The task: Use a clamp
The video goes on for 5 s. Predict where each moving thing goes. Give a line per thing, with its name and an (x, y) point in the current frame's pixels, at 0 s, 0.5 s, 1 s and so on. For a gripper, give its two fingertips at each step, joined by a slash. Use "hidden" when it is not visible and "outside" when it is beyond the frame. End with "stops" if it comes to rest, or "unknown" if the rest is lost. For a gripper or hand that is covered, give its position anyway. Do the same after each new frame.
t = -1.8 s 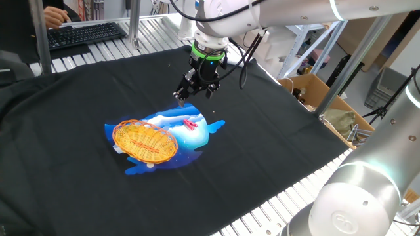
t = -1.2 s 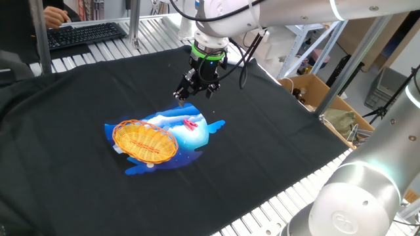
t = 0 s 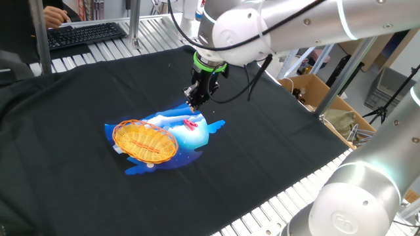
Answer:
gripper: (191, 111)/(197, 108) (194, 111)/(196, 110) (194, 111)/(195, 110) (194, 111)/(196, 110) (194, 111)/(195, 110) (196, 118)/(196, 118) (194, 123)/(198, 121) stops

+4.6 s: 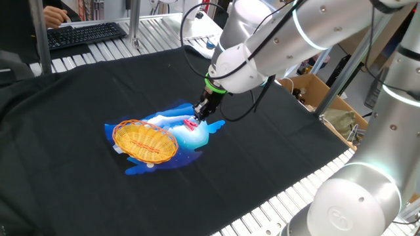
gripper: (197, 122)/(201, 120) (196, 122)/(200, 120) (196, 125)/(199, 122) (194, 127)/(198, 125) (193, 126)/(197, 124) (190, 126)/(195, 123) (189, 125)/(194, 122) stops

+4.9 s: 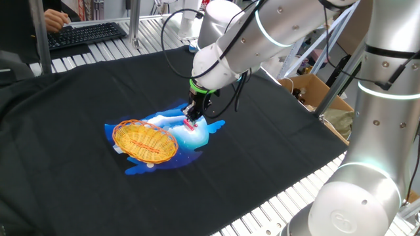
gripper: (191, 124)/(192, 124) (190, 126)/(192, 125) (185, 129)/(197, 122) (184, 131)/(199, 122) (186, 132)/(196, 125) (186, 132)/(196, 125) (187, 131)/(195, 126) (189, 130)/(193, 127) stops

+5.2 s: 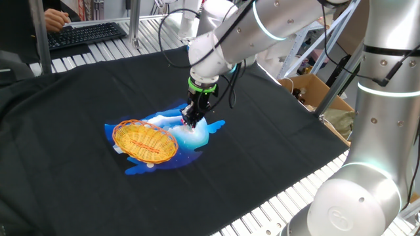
pink clothespin: (188, 124) (185, 123) (182, 124) (180, 125) (180, 128) (181, 131) (183, 136) (188, 143) (190, 148) (188, 152) (186, 154)
gripper: (189, 128)/(192, 127) (186, 128)/(189, 126) (182, 129)/(185, 128) (181, 130)/(184, 129) (180, 132)/(184, 131) (183, 138)/(186, 137) (185, 142)/(189, 142) (190, 149)/(194, 149) (190, 153)/(195, 153) (188, 157)/(192, 157) (186, 160)/(190, 160)

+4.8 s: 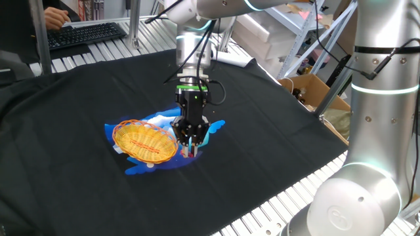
pink clothespin: (187, 153) (185, 154) (184, 155) (183, 155) (182, 155) (181, 155) (179, 153) stops
gripper: (188, 158)/(192, 158) (186, 161)/(190, 160) (185, 161)/(190, 161) (183, 160)/(187, 160) (181, 159)/(185, 159) (182, 159)/(186, 160) (180, 157)/(184, 158) stops

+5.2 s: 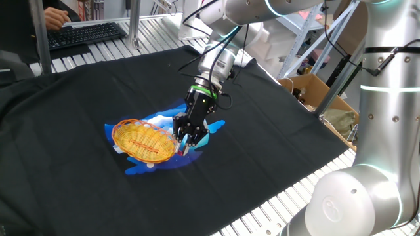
gripper: (177, 155)/(181, 156) (176, 154)/(180, 156) (176, 154)/(180, 155) (175, 154)/(181, 156) (172, 152)/(187, 158) (171, 150)/(195, 155) (181, 152)/(197, 152) (188, 149)/(196, 147) (189, 139)/(189, 139) (190, 127)/(190, 127) (193, 123)/(193, 123)

